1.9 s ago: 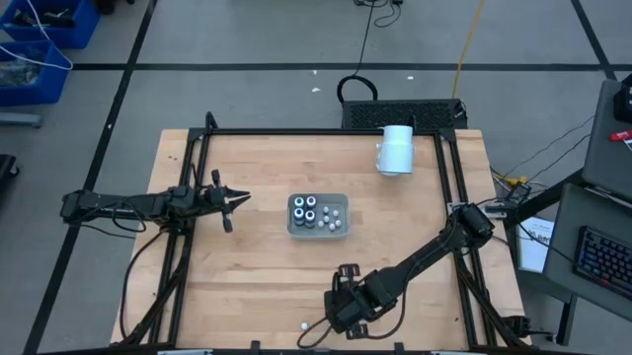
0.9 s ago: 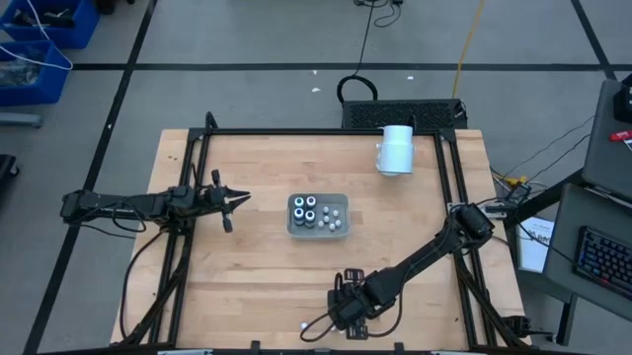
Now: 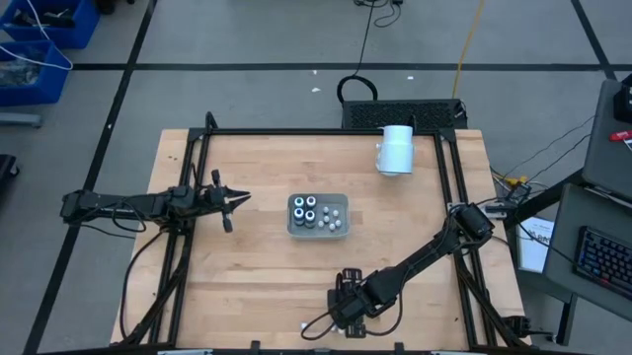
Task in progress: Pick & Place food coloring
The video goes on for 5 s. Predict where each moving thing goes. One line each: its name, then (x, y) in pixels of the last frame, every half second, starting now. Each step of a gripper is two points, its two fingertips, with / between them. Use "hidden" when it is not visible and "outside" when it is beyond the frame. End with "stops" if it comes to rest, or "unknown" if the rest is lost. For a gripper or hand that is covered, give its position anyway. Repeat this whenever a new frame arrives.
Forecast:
robot's right gripper: (343, 314)/(342, 301) (342, 313)/(342, 300) (342, 313)/(342, 301) (345, 308)/(345, 304) (356, 301)/(356, 297) (362, 279)/(362, 275) (356, 256)/(356, 251) (338, 222)/(338, 218) (327, 206)/(327, 202) stops

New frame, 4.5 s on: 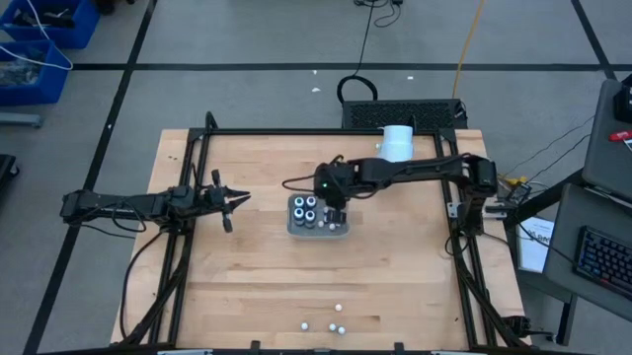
robot's right gripper: (326, 198)/(326, 194) (327, 202)/(328, 198) (331, 205)/(331, 202) (330, 205)/(331, 202) (329, 207)/(330, 200) (341, 203)/(341, 197) (351, 271)/(351, 271) (355, 289)/(355, 289) (359, 256)/(359, 256) (380, 226)/(380, 226) (389, 217)/(389, 217)

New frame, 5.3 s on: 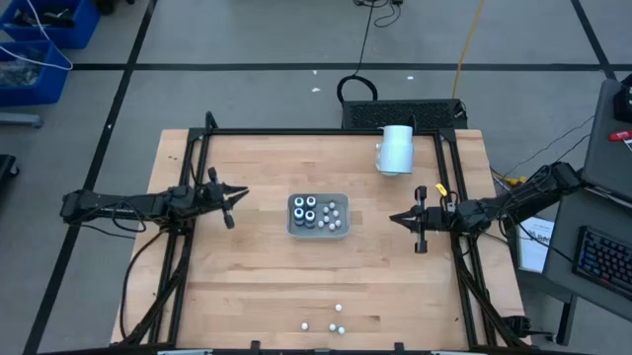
robot's left gripper: (250, 188)/(251, 191) (249, 186)/(250, 189) (247, 184)/(248, 186) (265, 200)/(265, 203) (294, 281)/(293, 284) (313, 328)/(307, 342) (314, 320)/(307, 338) (314, 326)/(308, 344) (312, 322)/(307, 340) stops

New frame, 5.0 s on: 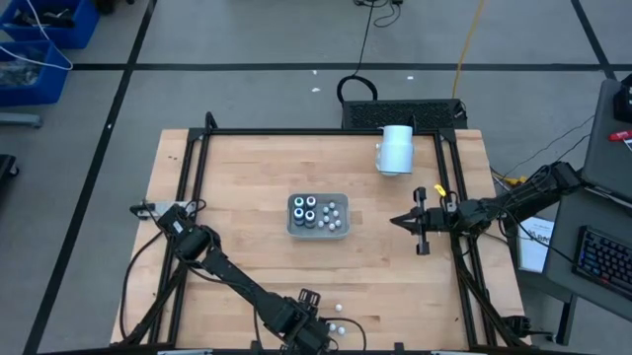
robot's left gripper: (311, 320)/(306, 336) (311, 321)/(306, 335) (311, 323)/(306, 338) (308, 324)/(305, 334) (306, 317)/(304, 323) (331, 260)/(329, 265) (341, 204)/(339, 209) (344, 205)/(342, 210) stops

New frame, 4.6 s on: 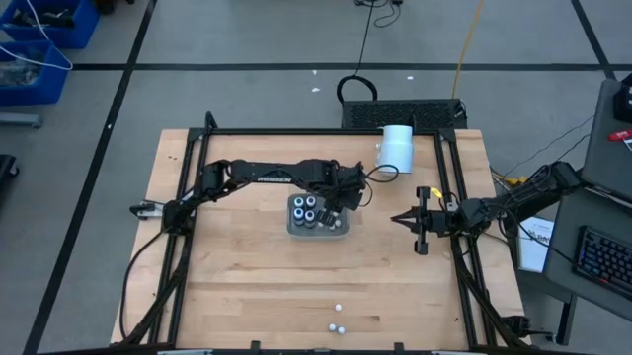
robot's left gripper: (345, 200)/(343, 205) (345, 201)/(343, 205) (346, 202)/(343, 208) (347, 200)/(344, 206) (330, 190)/(327, 198) (282, 207)/(281, 207) (265, 207)/(265, 207) stops
robot's right gripper: (392, 218)/(392, 218) (392, 218)/(392, 218) (392, 218)/(392, 218) (392, 218)/(392, 218) (392, 218)/(392, 218) (392, 218)/(392, 218) (388, 222)/(388, 222) (380, 226)/(380, 226) (351, 265)/(351, 265) (331, 297)/(327, 290) (337, 315)/(329, 302)

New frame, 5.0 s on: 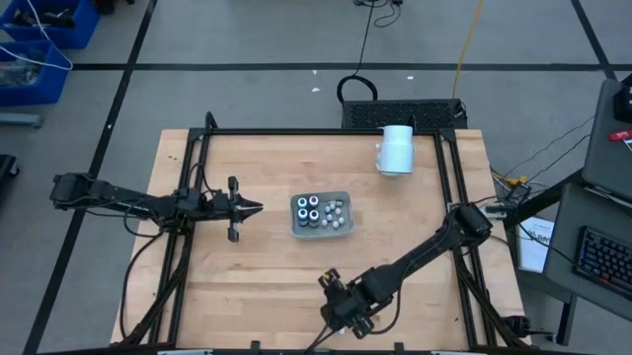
robot's right gripper: (337, 315)/(329, 302) (338, 316)/(331, 303) (338, 314)/(333, 304) (336, 313)/(334, 309) (335, 306)/(333, 303) (330, 255)/(329, 251) (333, 206)/(332, 203) (336, 202)/(336, 199) (332, 204)/(331, 201) (328, 211)/(327, 208) (328, 216)/(328, 213)

